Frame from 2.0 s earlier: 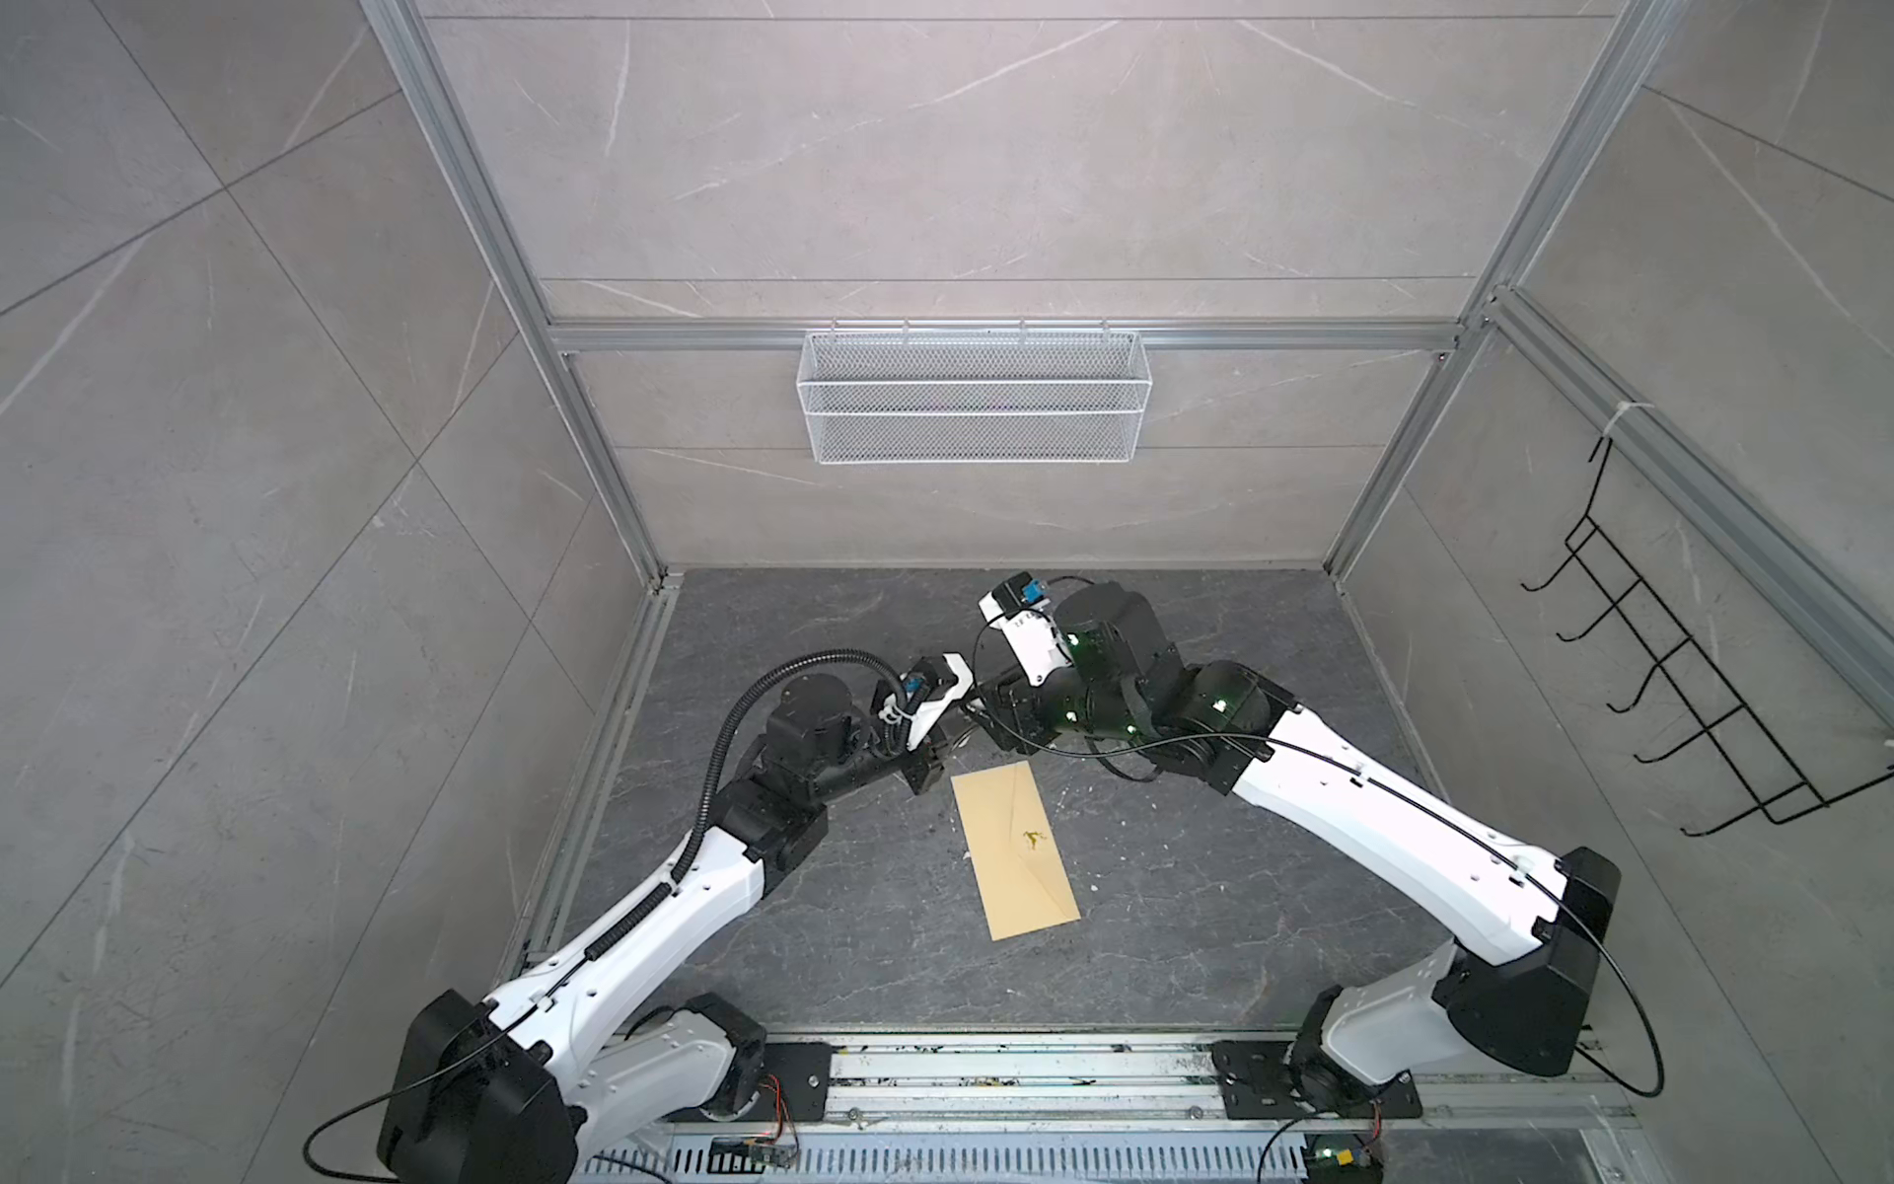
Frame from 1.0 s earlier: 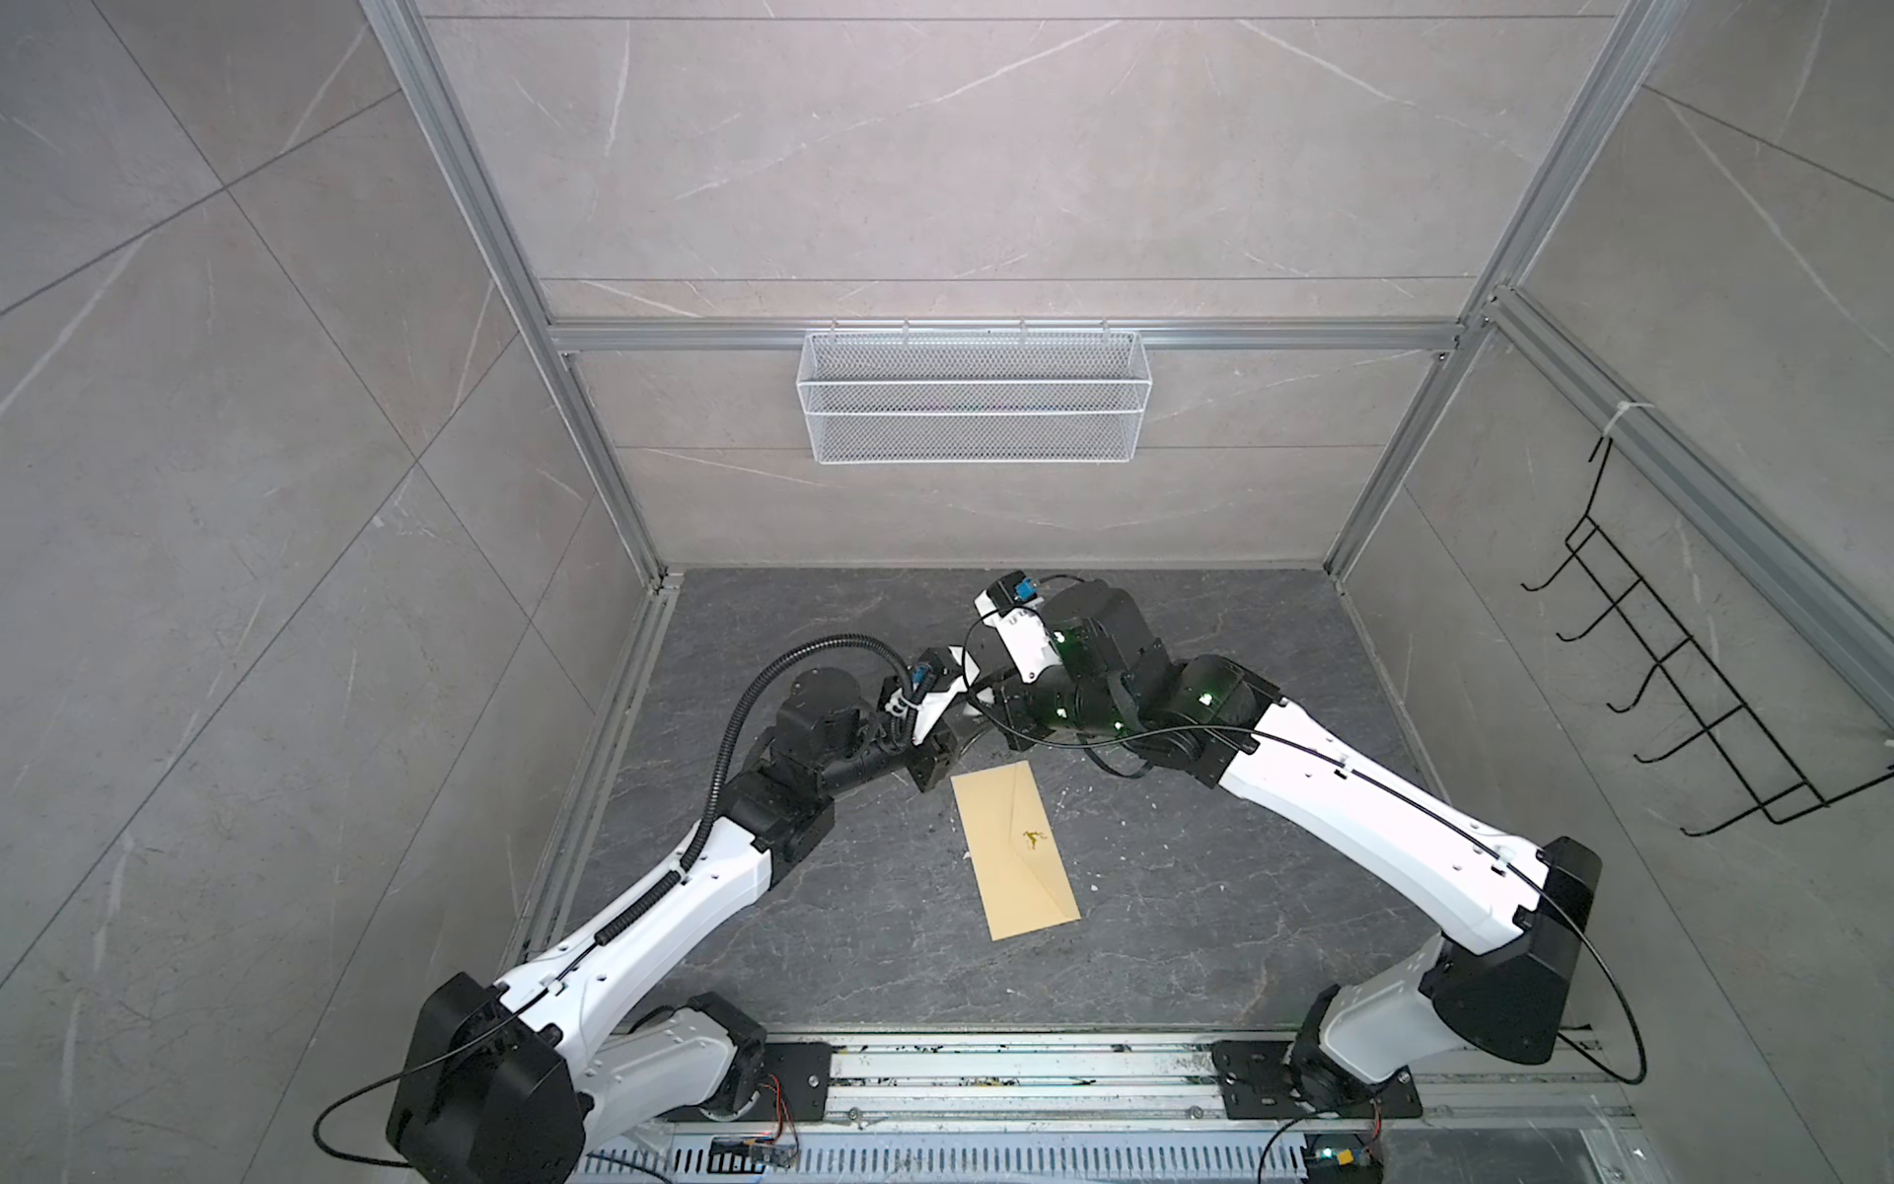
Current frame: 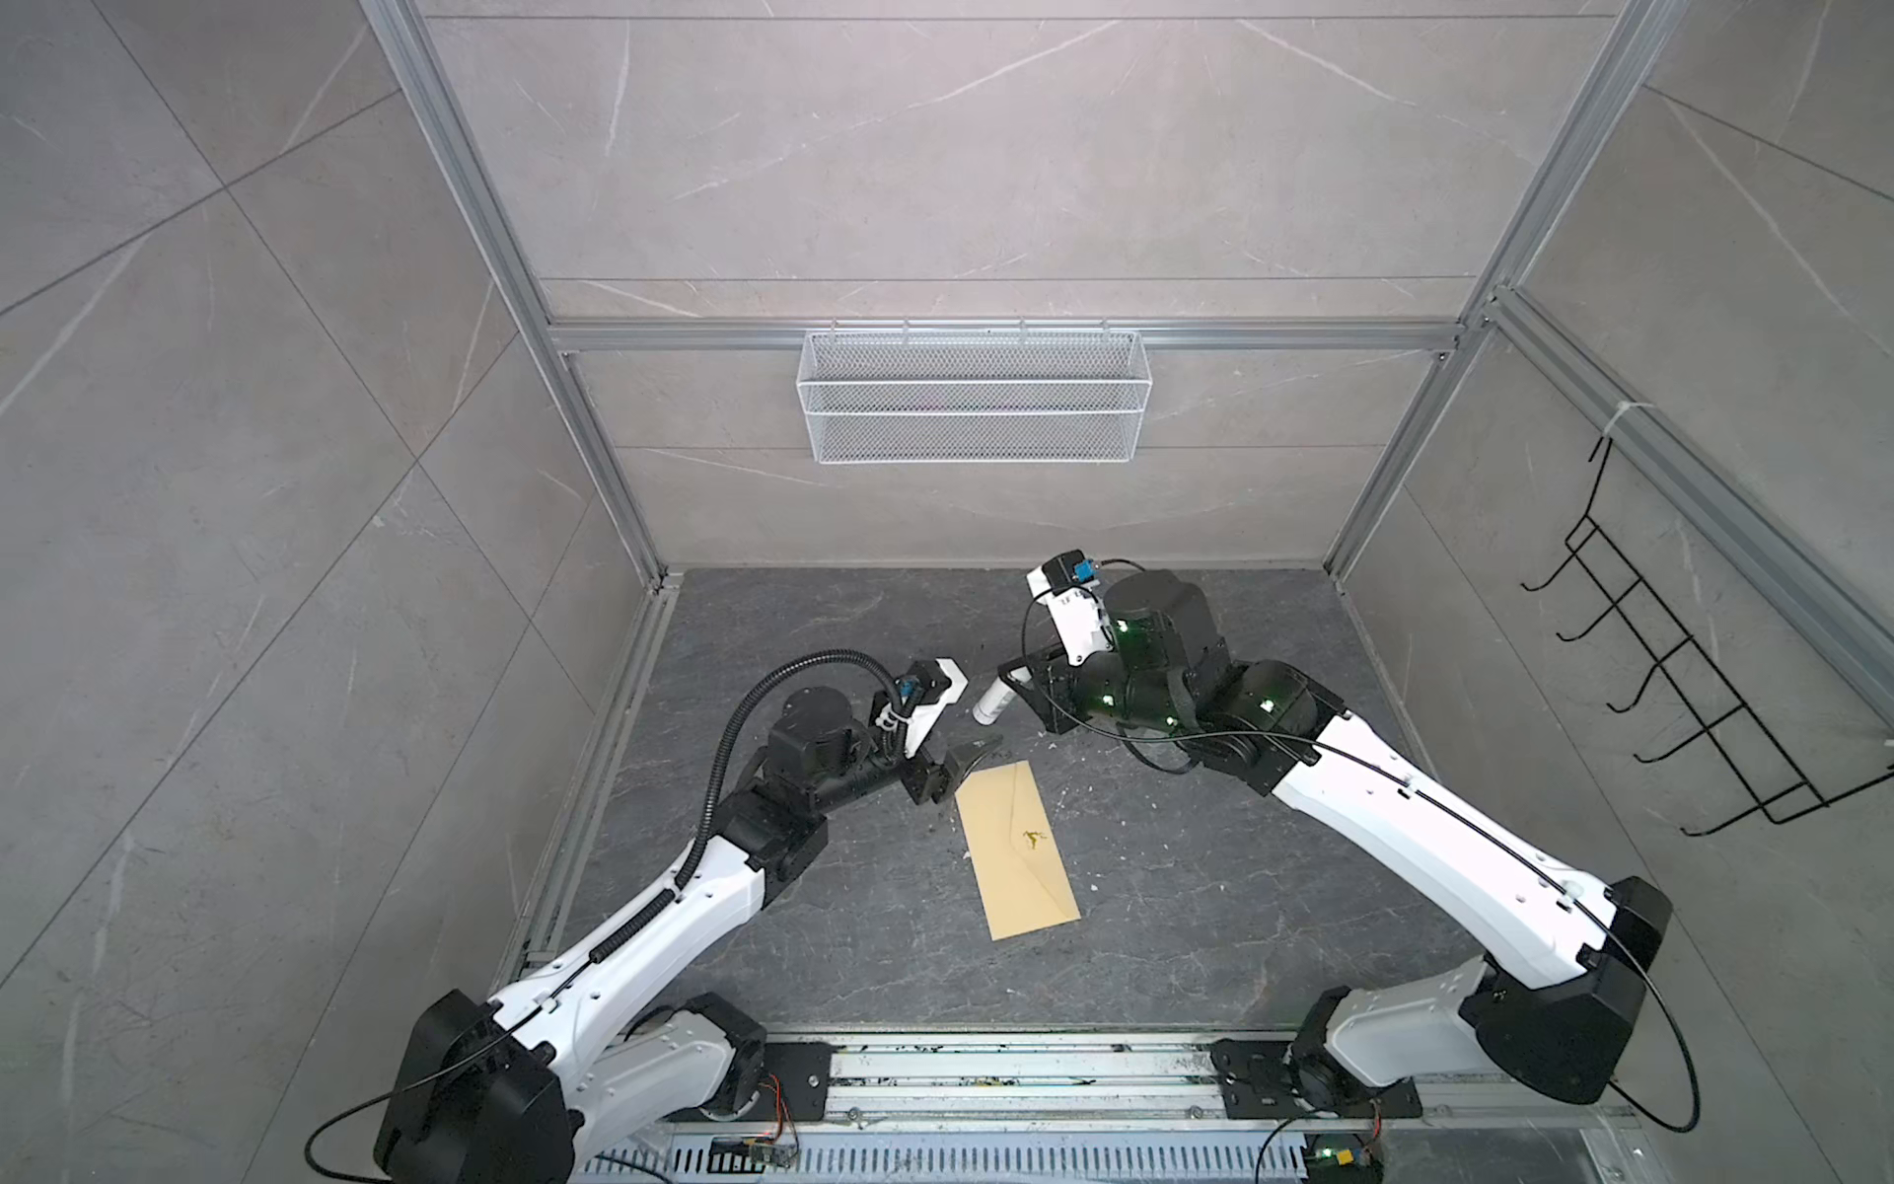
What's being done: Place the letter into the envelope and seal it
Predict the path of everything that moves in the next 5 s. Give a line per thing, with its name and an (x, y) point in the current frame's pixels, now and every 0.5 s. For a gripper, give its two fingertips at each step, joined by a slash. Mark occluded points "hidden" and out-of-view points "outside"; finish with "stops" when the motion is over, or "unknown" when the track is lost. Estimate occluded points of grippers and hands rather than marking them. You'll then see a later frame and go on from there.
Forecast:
white glue stick: (997, 699) (988, 703) (979, 708) (977, 710) (979, 705) (977, 725) (979, 741) stops
robot's left gripper: (963, 689)/(999, 740) (970, 695)/(998, 736) (977, 704)/(991, 726) (979, 707)/(991, 726) (977, 717)/(989, 734) (972, 738)/(983, 755) (974, 757)/(984, 775) stops
robot's right gripper: (1003, 670)/(1018, 664) (992, 673)/(1006, 667) (985, 679)/(999, 673) (977, 679)/(1005, 666) (1030, 645)/(1099, 615) (1086, 642)/(1163, 633) (1137, 664)/(1200, 669) (1147, 704)/(1208, 709) (1156, 710)/(1213, 712) (1156, 727)/(1201, 727) (1147, 721)/(1184, 720)

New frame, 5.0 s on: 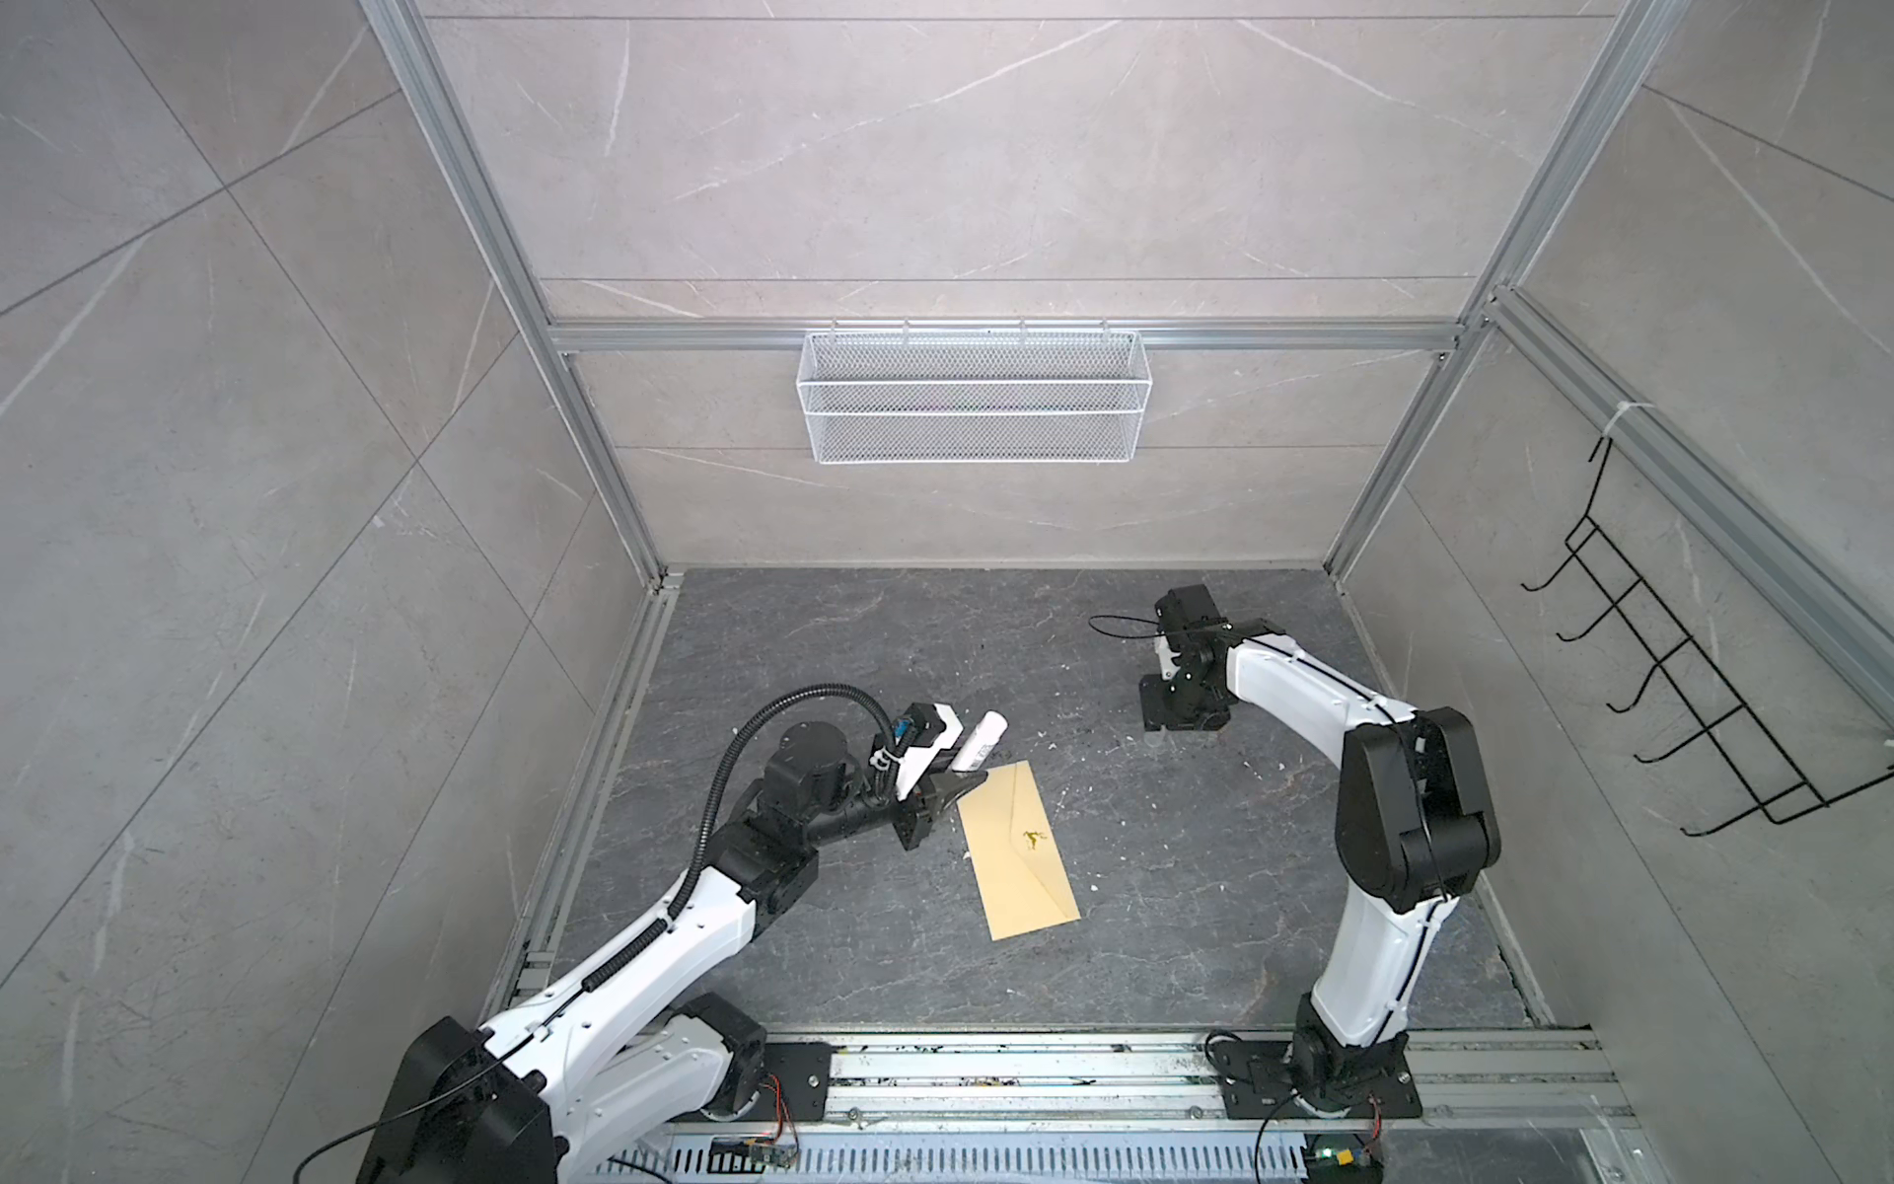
clear glue stick cap: (1157, 737) hidden hidden hidden hidden hidden (1139, 693) (1099, 690) (1056, 709) (1029, 729) (1017, 743)
robot's right gripper: (1147, 722)/(1184, 721) (1146, 726)/(1176, 725) (1145, 728)/(1171, 726) (1147, 730)/(1169, 728) (1148, 730)/(1168, 728) (1151, 721)/(1171, 720) (1142, 689)/(1163, 689) (1100, 680)/(1118, 679) (1059, 700)/(1073, 697) (1032, 722)/(1044, 719) (1018, 736)/(1030, 732)

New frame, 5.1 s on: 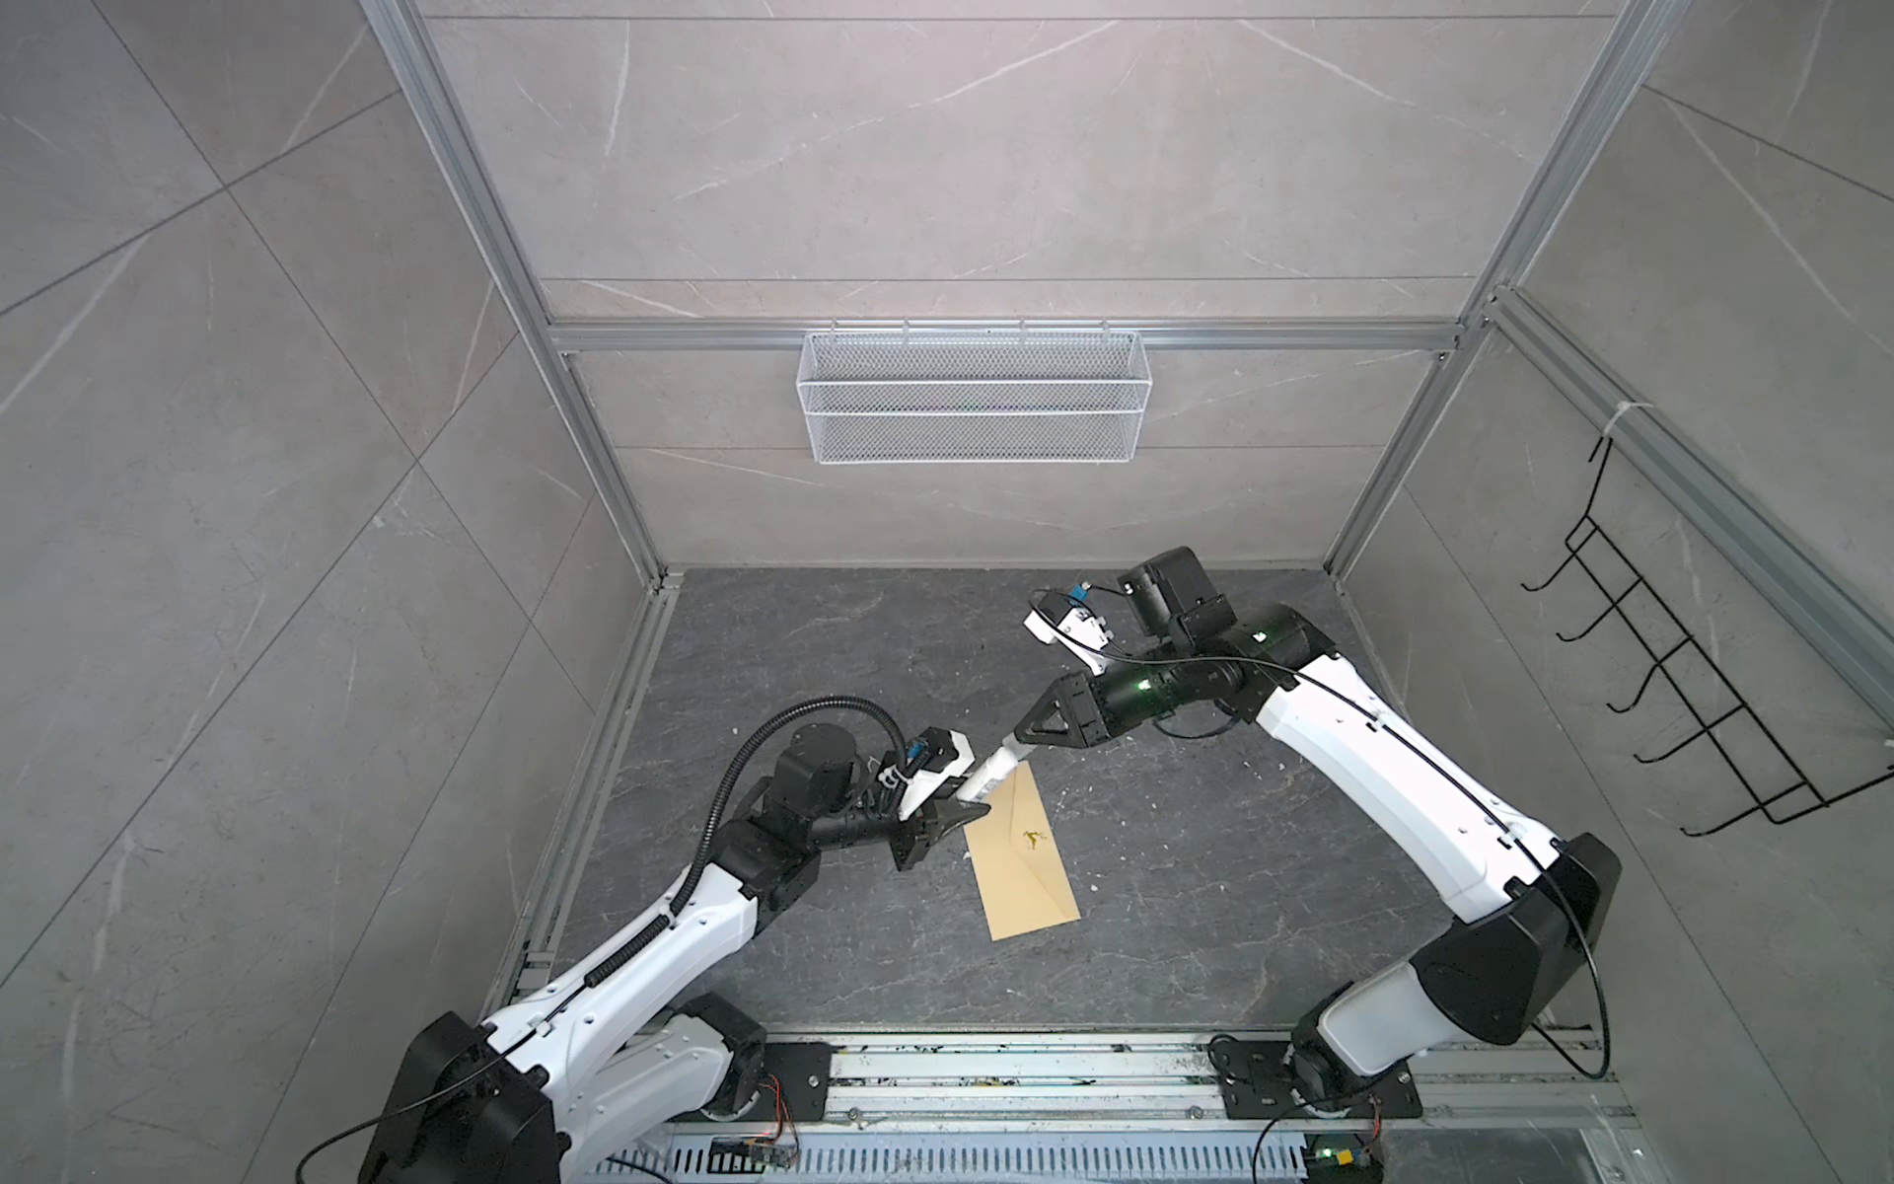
clear glue stick cap: (1015, 746) (1013, 748) (1011, 749) (1007, 751) (1004, 754) (1001, 757) (994, 763) (987, 768) (984, 774) stops
robot's right gripper: (1017, 737)/(1029, 732) (1016, 738)/(1028, 734) (1014, 741)/(1026, 737) (1015, 748)/(1027, 744) (1010, 746)/(1021, 742) (1005, 750)/(1017, 746) (995, 756)/(1007, 752) (985, 763)/(998, 757) (980, 770)/(993, 763) (976, 771)/(989, 765) (968, 784)/(980, 779)

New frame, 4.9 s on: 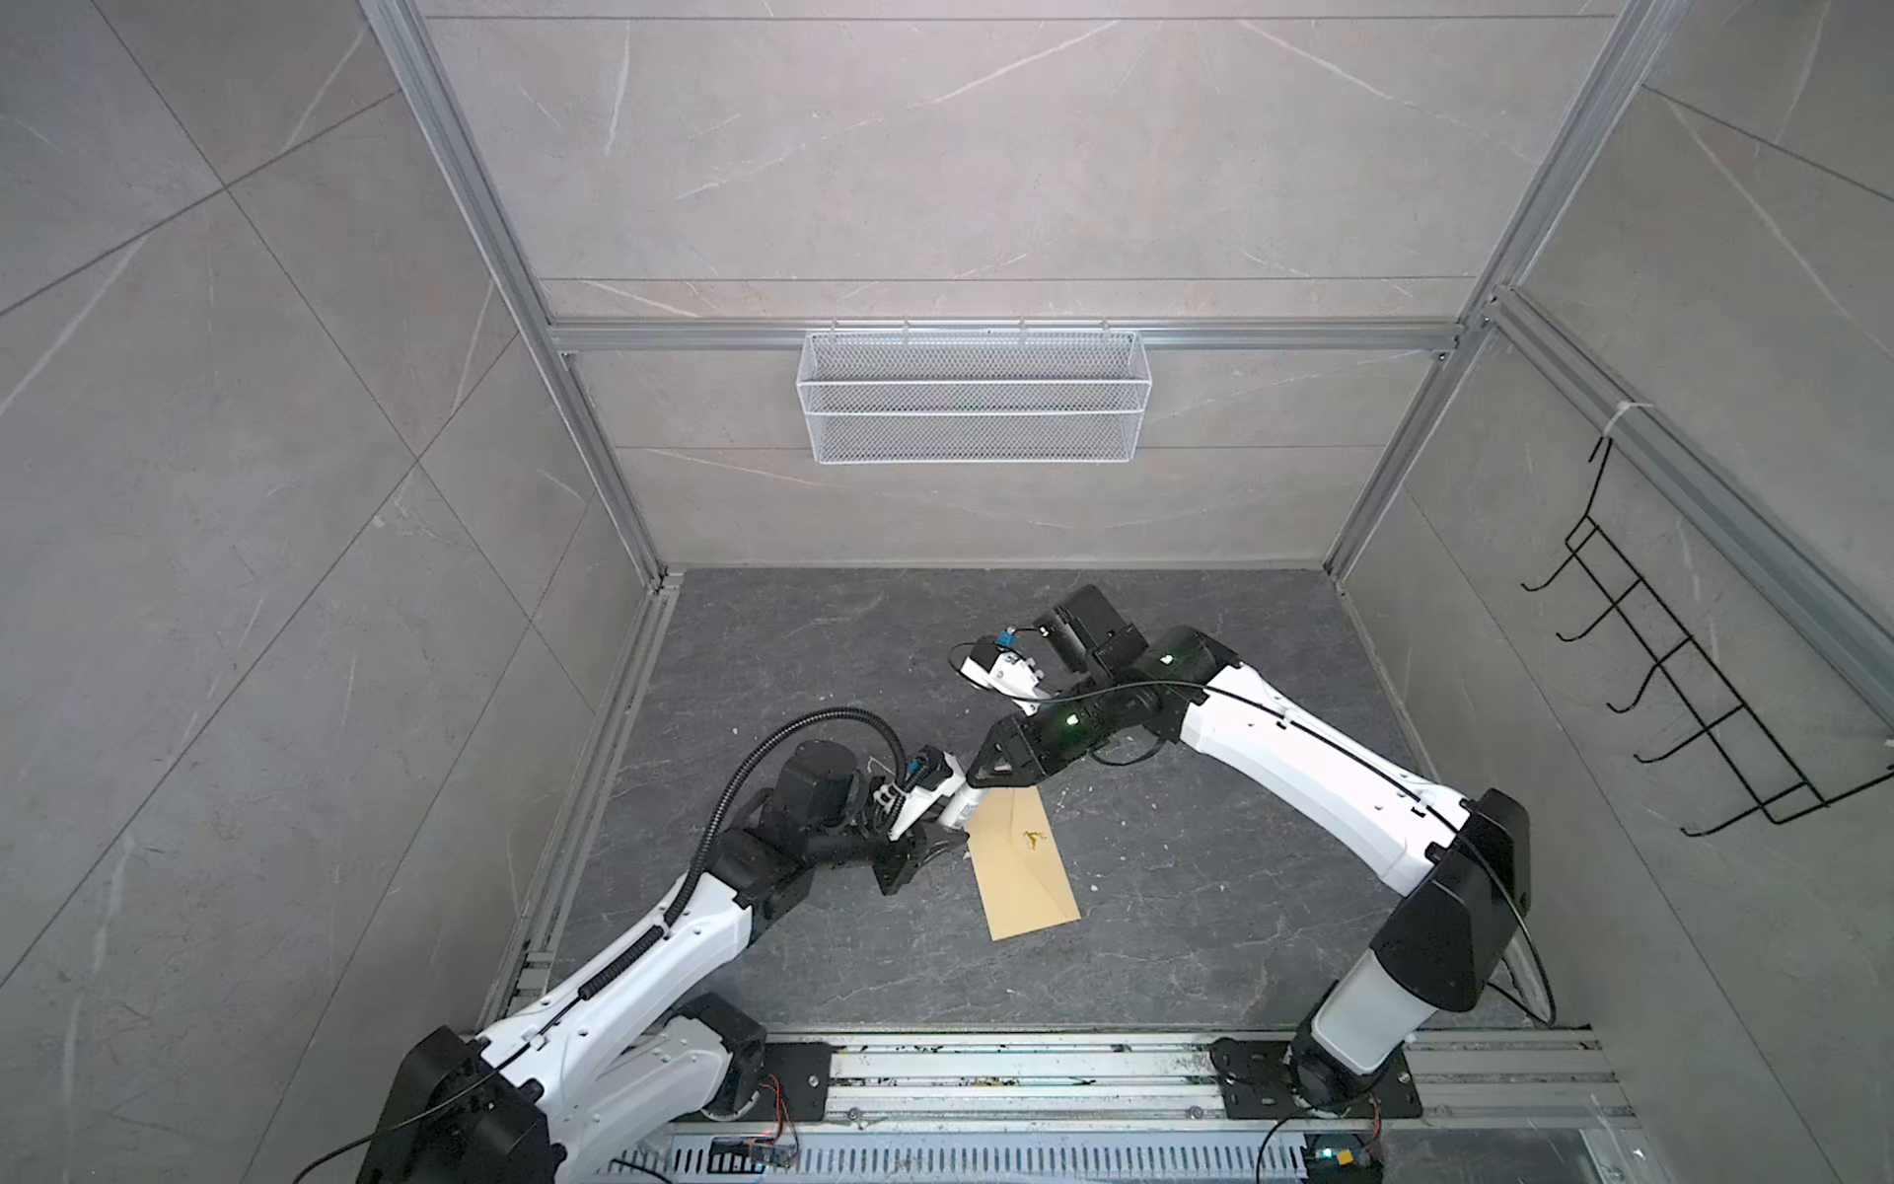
white glue stick: (962, 802) (968, 789) (980, 770) (982, 773) (980, 778) (983, 770) (988, 695) (988, 690) (988, 690) (1016, 670) (1085, 636)
clear glue stick cap: (974, 784) (981, 768) (995, 752) (997, 755) (992, 760) (994, 751) (991, 662) (988, 654) (988, 654) (1014, 636) hidden
robot's left gripper: (957, 819)/(966, 837) (963, 801)/(972, 820) (979, 784)/(986, 804) (983, 785)/(989, 806) (977, 802)/(983, 822) (978, 788)/(986, 807) (1004, 722)/(1014, 730) (1007, 718)/(1017, 723) (1007, 720)/(1017, 725) (1001, 718)/(1018, 728) (942, 707)/(993, 739)
robot's right gripper: (969, 784)/(982, 778) (952, 780)/(974, 769) (1002, 718)/(1042, 672) (998, 745)/(1042, 702) (995, 762)/(1033, 725) (998, 737)/(1040, 699) (1013, 688)/(1066, 658) (994, 681)/(1033, 674) (974, 687)/(995, 684) (985, 680)/(1002, 676) (1084, 608)/(1104, 603)

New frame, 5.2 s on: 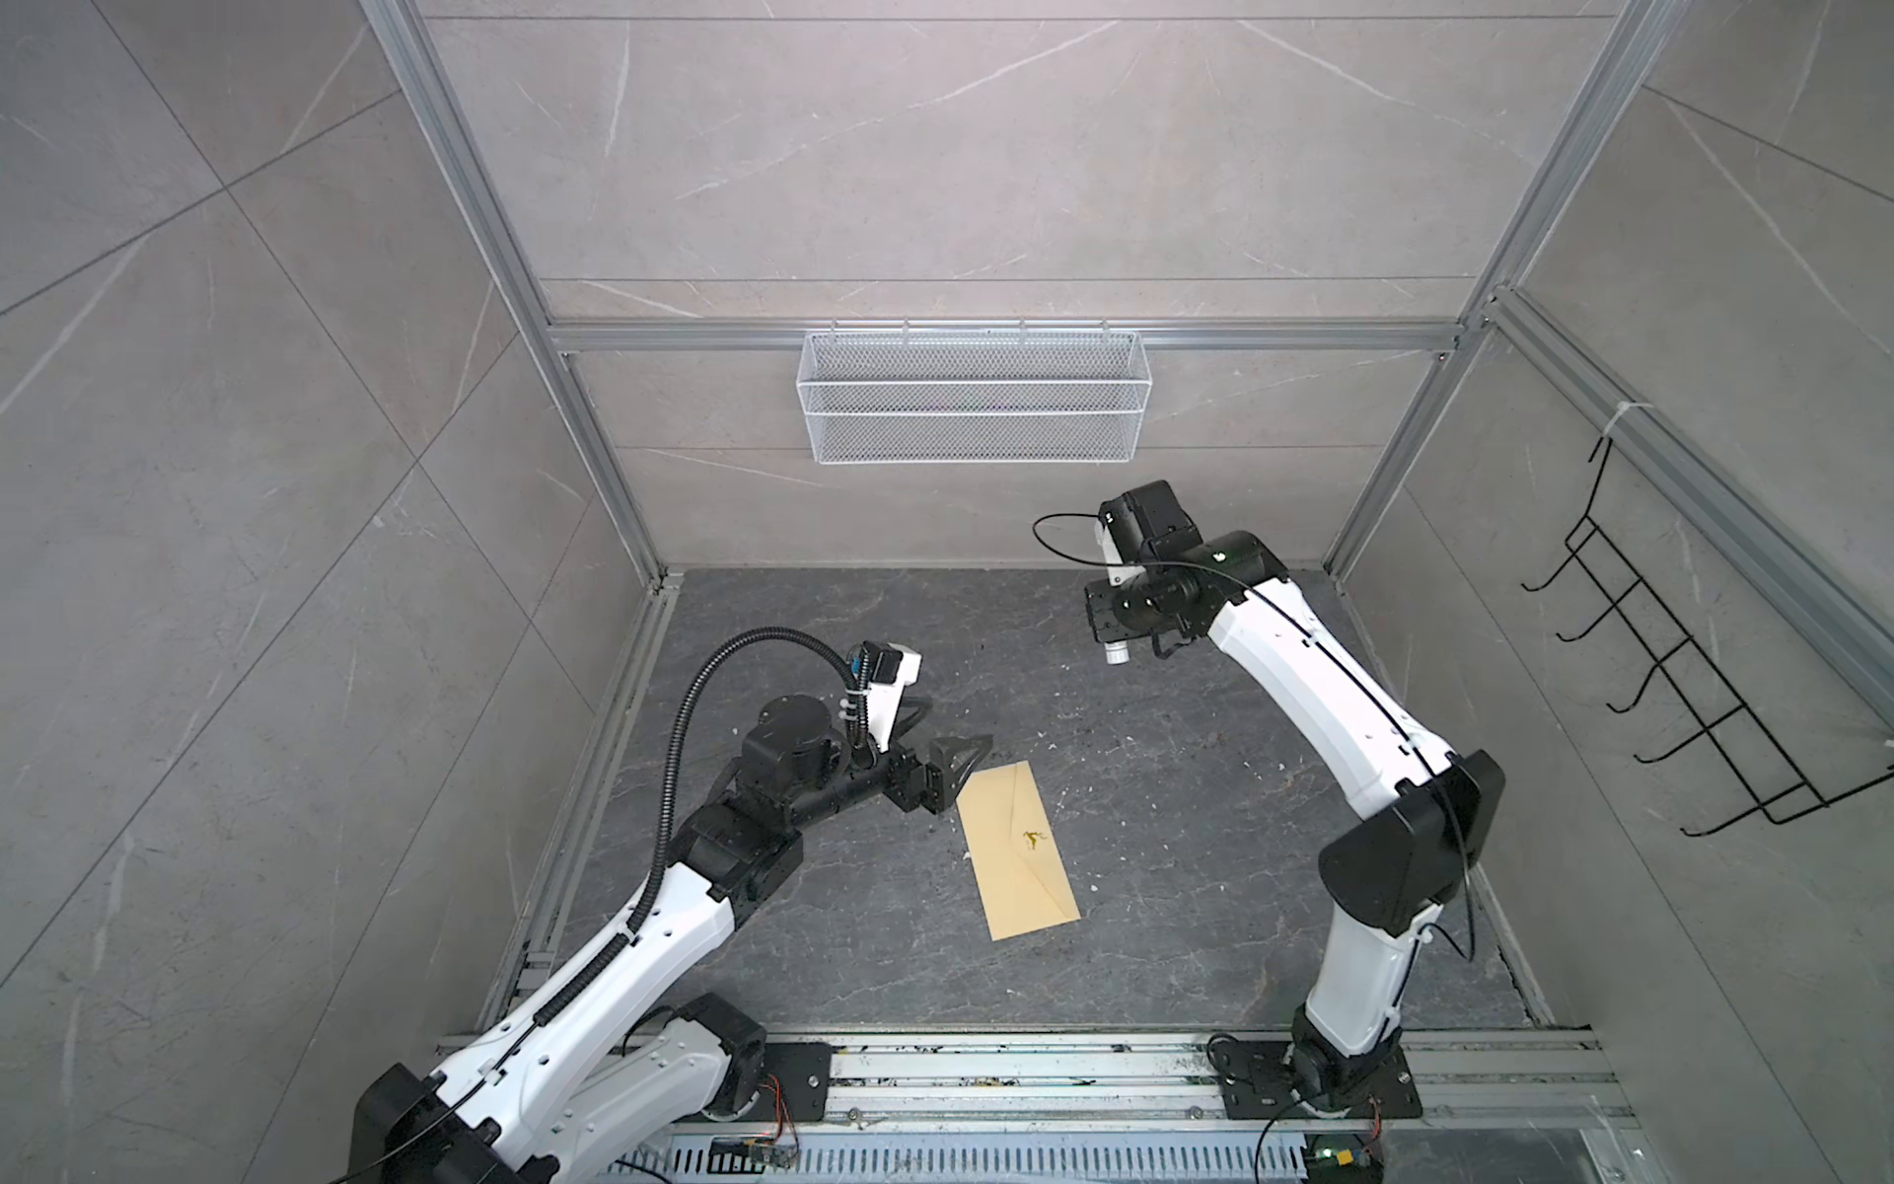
white glue stick: (1113, 625) (1133, 631) (1138, 648) (1142, 665) (1145, 676) (1145, 684) stops
robot's left gripper: (934, 706)/(989, 741) (928, 707)/(986, 744) (928, 707)/(986, 743) (928, 708)/(987, 744) (928, 711)/(987, 746) (929, 712)/(988, 747) (929, 713)/(988, 747) (929, 715)/(988, 748) (929, 717)/(988, 750) (885, 712)/(954, 737) (792, 706)/(873, 719)
robot's right gripper: (1101, 616)/(1121, 612) (1127, 620)/(1144, 617) (1127, 638)/(1144, 637) (1137, 653)/(1154, 652) (1135, 670)/(1152, 669) (1135, 676)/(1151, 676) (1135, 681)/(1151, 681) (1131, 683)/(1152, 683) (1120, 681)/(1159, 683) (1116, 643)/(1180, 647) (1157, 607)/(1230, 614)

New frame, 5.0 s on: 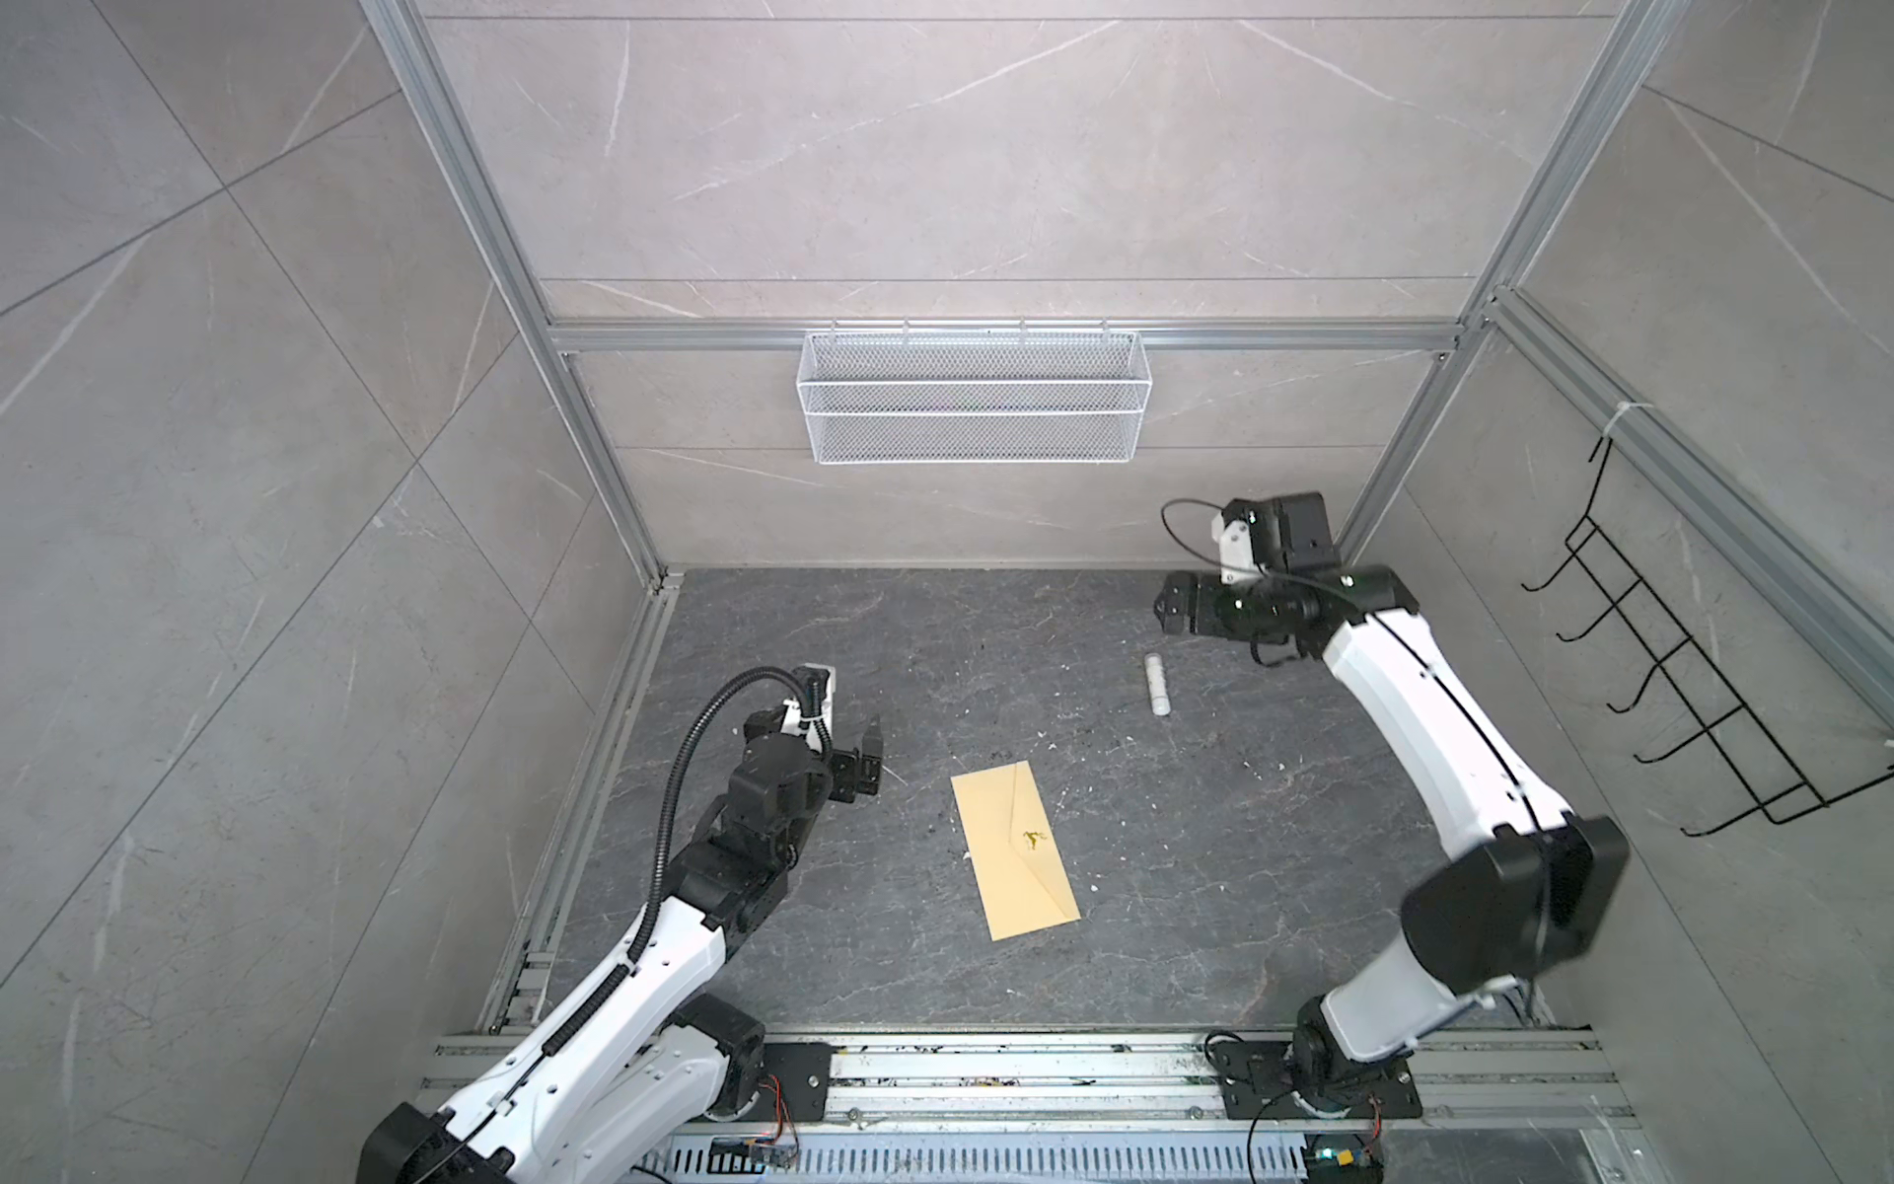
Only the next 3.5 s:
robot's left gripper: (792, 706)/(873, 719) (741, 734)/(822, 731) (736, 732)/(816, 728) (733, 735)/(812, 732) (717, 746)/(792, 742) stops
robot's right gripper: (1157, 607)/(1230, 614) (1170, 660)/(1242, 661) (1174, 657)/(1235, 672) (1174, 670)/(1229, 690) (1209, 691)/(1274, 705) (1206, 711)/(1277, 721) (1179, 734)/(1251, 731) (1180, 732)/(1250, 728)

